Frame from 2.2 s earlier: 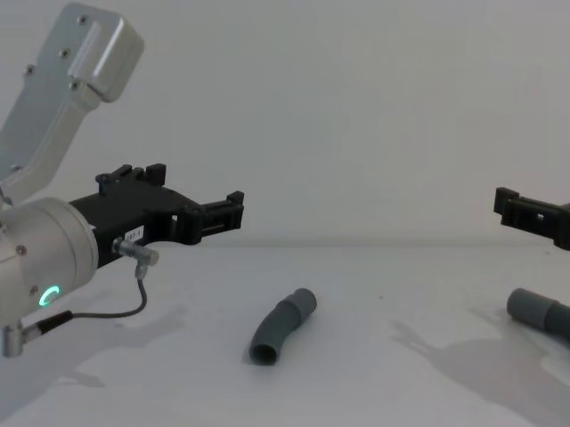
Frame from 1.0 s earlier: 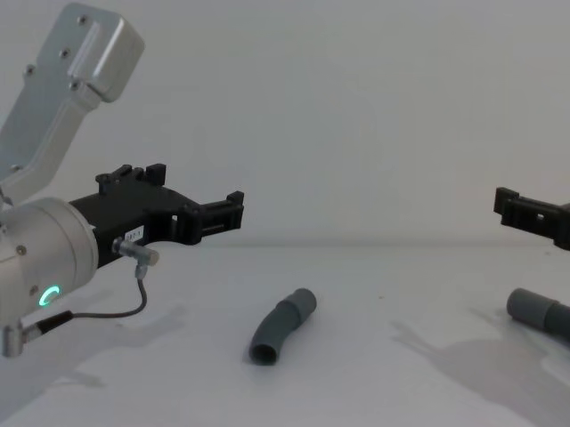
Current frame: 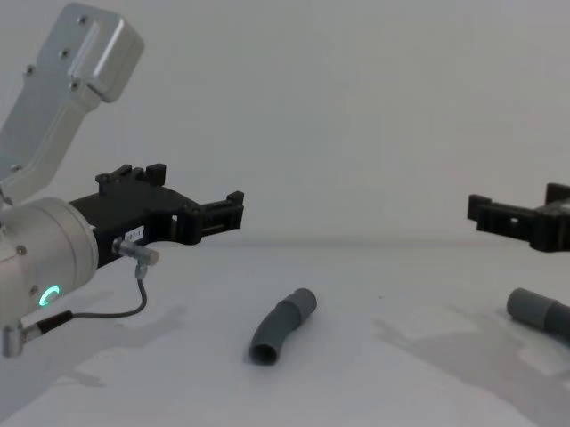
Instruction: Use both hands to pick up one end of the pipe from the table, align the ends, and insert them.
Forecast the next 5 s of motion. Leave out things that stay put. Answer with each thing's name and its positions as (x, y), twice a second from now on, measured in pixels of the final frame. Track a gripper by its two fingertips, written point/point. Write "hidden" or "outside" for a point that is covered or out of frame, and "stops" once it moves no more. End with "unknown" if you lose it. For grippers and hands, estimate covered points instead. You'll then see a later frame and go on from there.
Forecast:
right gripper: (475, 211)/(552, 197) (455, 247)/(522, 233) (475, 257)/(539, 244) (494, 267)/(556, 254) (506, 273)/(567, 261) (508, 274)/(568, 262) (509, 279)/(568, 266) (514, 299)/(568, 282) (522, 315)/(568, 296) (530, 328)/(568, 306) (541, 333)/(568, 313)

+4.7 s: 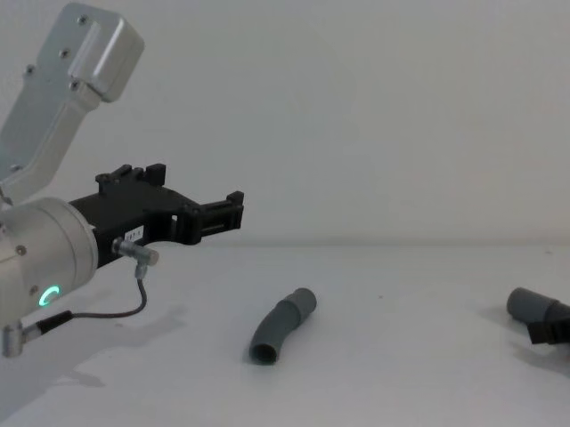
left gripper: (236, 209)/(157, 179) (236, 209)/(157, 179) (236, 209)/(157, 179) (252, 224)/(175, 197) (272, 249)/(198, 227) (283, 270)/(214, 248) (292, 289)/(228, 267) (300, 308)/(241, 285) (303, 316)/(248, 292) (305, 316)/(251, 294) (305, 322)/(254, 299)
right gripper: (533, 333)/(568, 310) (547, 334)/(568, 316) (551, 333)/(565, 318) stops

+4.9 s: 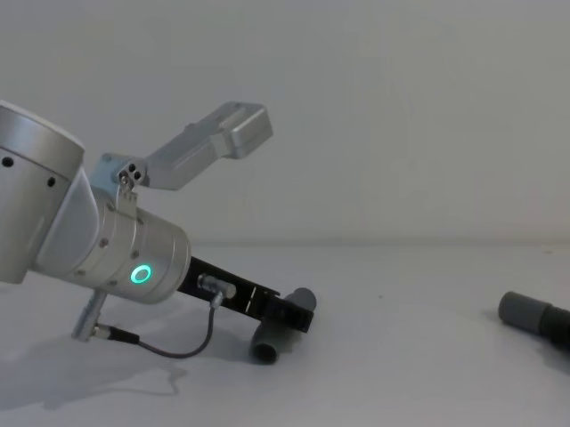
gray hose with white connector: (282, 323) (281, 323) (274, 321) (268, 320) (259, 296) (258, 255) (279, 233) (305, 220) (331, 212) (348, 212) (354, 217)
gray hose with open socket: (549, 322) (549, 322) (549, 322) (549, 322) (542, 289) (536, 229) (536, 189) (537, 162) (537, 155) (538, 180) (540, 197)
left gripper: (306, 321)/(254, 298) (302, 326)/(253, 303) (289, 322)/(262, 308) (280, 319)/(267, 311) (270, 299)/(258, 289) (265, 263)/(253, 247) (277, 246)/(267, 226) (298, 235)/(289, 213) (322, 229)/(315, 205) (337, 230)/(333, 205) (344, 235)/(340, 210)
right gripper: (552, 333)/(564, 318) (552, 333)/(564, 318) (552, 333)/(564, 318) (552, 333)/(564, 318) (544, 301)/(556, 286) (538, 243)/(549, 227) (540, 207)/(549, 186) (544, 183)/(550, 157) (543, 178)/(549, 150) (545, 204)/(549, 174) (548, 222)/(551, 191)

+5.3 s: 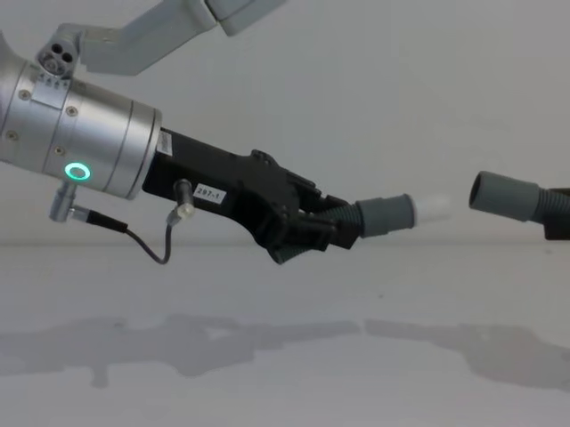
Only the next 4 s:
gray hose with white connector: (357, 222) (360, 225) (363, 226) (364, 228) (365, 230) stops
gray hose with open socket: (541, 205) (541, 215) (537, 221) (532, 224) (528, 225) (523, 226) stops
left gripper: (346, 238)/(344, 213) (349, 243)/(346, 217) (352, 244)/(349, 218) (354, 246)/(350, 220) (354, 247)/(351, 222) stops
right gripper: (550, 230)/(552, 198) (550, 240)/(552, 209) (546, 246)/(549, 215) (540, 248)/(543, 217) (533, 247)/(535, 217) (526, 247)/(528, 217) stops

